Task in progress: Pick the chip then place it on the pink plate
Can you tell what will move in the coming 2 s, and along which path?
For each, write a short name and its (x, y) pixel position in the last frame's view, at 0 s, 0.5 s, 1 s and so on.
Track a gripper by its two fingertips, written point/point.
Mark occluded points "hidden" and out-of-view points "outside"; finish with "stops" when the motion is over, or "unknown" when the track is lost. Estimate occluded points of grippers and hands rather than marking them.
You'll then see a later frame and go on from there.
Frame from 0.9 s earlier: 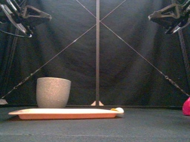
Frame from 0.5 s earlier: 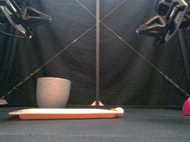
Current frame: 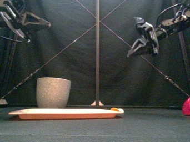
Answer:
robot's left gripper: (44, 27)/(44, 27) (43, 30)/(43, 30) (42, 33)/(42, 33) (41, 34)/(41, 34) (41, 35)/(41, 35)
robot's right gripper: (128, 54)/(128, 54) (131, 85)/(132, 85) (115, 93)/(123, 99) (115, 98)/(124, 104) (115, 103)/(123, 108)

